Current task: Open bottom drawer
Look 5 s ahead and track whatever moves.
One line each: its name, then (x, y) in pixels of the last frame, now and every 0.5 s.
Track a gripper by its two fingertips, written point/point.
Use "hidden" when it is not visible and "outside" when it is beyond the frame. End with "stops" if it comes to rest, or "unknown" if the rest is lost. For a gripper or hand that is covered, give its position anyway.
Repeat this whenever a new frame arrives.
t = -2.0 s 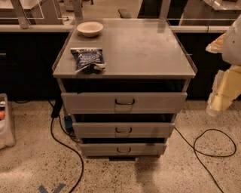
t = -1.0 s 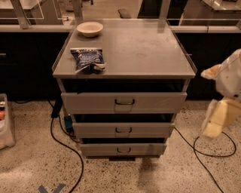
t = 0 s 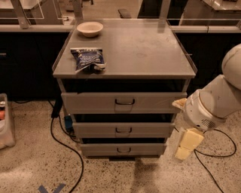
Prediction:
robot gripper with yellow fingers: (173, 104)/(177, 160) (163, 121)/(166, 172) (149, 139)/(151, 185) (149, 150)/(153, 191) (147, 152)/(152, 191) (144, 155)/(149, 191) (142, 155)/(148, 191) (142, 155)/(147, 191) (143, 155)/(148, 191) (144, 155)/(149, 191) (146, 153)/(148, 191)

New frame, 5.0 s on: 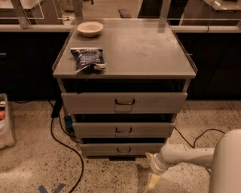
robot gripper with yellow fingers: (146, 153)/(148, 191) (143, 152)/(146, 189) (141, 150)/(145, 184) (138, 147)/(143, 178) (136, 145)/(140, 175) (134, 144)/(139, 173) (132, 141)/(137, 170) (134, 143)/(140, 172) (137, 145)/(143, 174) (139, 147)/(146, 176) (140, 148)/(148, 178)

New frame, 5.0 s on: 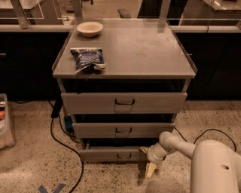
grey drawer with black handle: (124, 152) (124, 152) (124, 152) (124, 153) (124, 157) (124, 158) (124, 161) (124, 162) (124, 162) (124, 165) (124, 166)
robot gripper with yellow fingers: (140, 148)/(148, 178) (138, 147)/(144, 176) (140, 146)/(145, 175) (139, 149)/(145, 178) (139, 156)/(147, 187) (137, 159)/(147, 190) (137, 165)/(148, 191) (137, 165)/(148, 191) (137, 168)/(149, 191) (140, 175)/(151, 191) (139, 174)/(151, 191)

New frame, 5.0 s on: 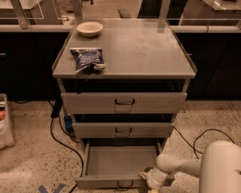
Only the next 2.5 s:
robot gripper with yellow fingers: (139, 174)/(151, 191) (139, 175)/(151, 191) (141, 181)/(152, 191) stops

